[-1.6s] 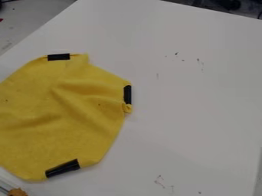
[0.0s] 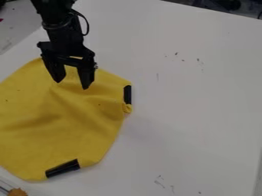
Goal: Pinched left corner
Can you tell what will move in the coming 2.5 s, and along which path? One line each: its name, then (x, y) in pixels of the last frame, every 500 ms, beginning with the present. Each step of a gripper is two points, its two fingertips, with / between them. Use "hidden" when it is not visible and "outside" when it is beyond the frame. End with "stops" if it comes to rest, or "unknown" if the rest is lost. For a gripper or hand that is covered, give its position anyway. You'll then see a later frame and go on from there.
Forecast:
yellow cloth with black tape tabs: (56, 115) (56, 115) (59, 117) (65, 117) (76, 115) (88, 114)
black robot gripper: (59, 82)/(85, 89) (108, 97)/(134, 103) (129, 104)/(155, 110) (142, 103)/(158, 106) (155, 104)/(168, 107) (167, 107)/(181, 111)

